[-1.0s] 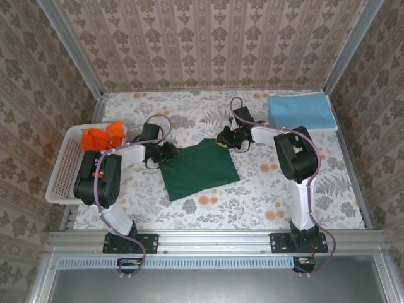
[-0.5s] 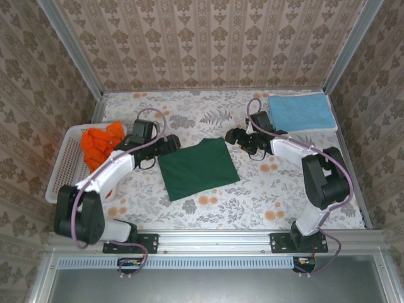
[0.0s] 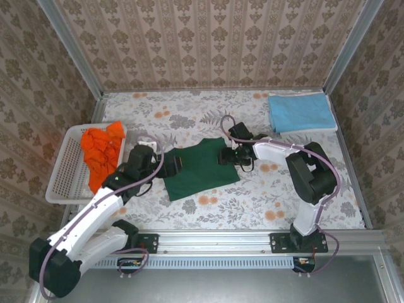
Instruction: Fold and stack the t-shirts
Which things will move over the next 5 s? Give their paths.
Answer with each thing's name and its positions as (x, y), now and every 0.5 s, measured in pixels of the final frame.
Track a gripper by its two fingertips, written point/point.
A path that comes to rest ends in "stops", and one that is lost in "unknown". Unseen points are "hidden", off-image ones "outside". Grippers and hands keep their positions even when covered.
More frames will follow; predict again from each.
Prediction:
dark green t-shirt: (199, 168) (209, 163) (218, 158) (236, 144) (257, 124) (276, 112) (286, 103) (292, 103) (296, 109) (298, 111) (299, 111)
robot's left gripper: (155, 163)/(176, 161) (158, 168)/(178, 167) (158, 169)/(179, 168) (159, 171)/(179, 170) (159, 172)/(180, 171) (160, 174)/(180, 172) (160, 173)/(181, 172) (161, 173)/(181, 172) (162, 173)/(182, 171) (164, 172)/(184, 171) (165, 167)/(186, 167)
robot's right gripper: (221, 161)/(236, 162) (218, 164)/(226, 163) (225, 159)/(226, 158) (261, 131)/(262, 130) (276, 106)/(277, 105) (291, 97)/(293, 96) (301, 83)/(303, 83) (312, 83)/(313, 82) (324, 93)/(325, 92) (319, 98)/(340, 100) (313, 105)/(333, 117)

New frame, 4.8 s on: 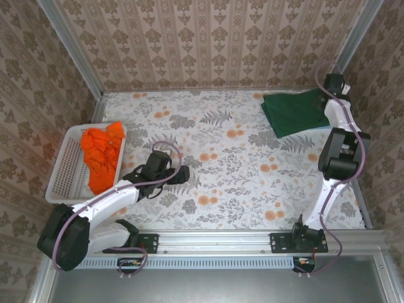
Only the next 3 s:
robot's left gripper: (164, 172)/(185, 171) (156, 138)/(180, 138) (143, 131)/(166, 133) (129, 143)/(151, 141) (129, 134)/(151, 136) (126, 134)/(148, 136) (122, 136)/(144, 137)
robot's right gripper: (320, 104)/(341, 113) (285, 109)/(307, 118) (270, 138)/(293, 141) (270, 143)/(293, 143) (275, 138)/(298, 140) (271, 144)/(293, 145) (274, 137)/(296, 139)

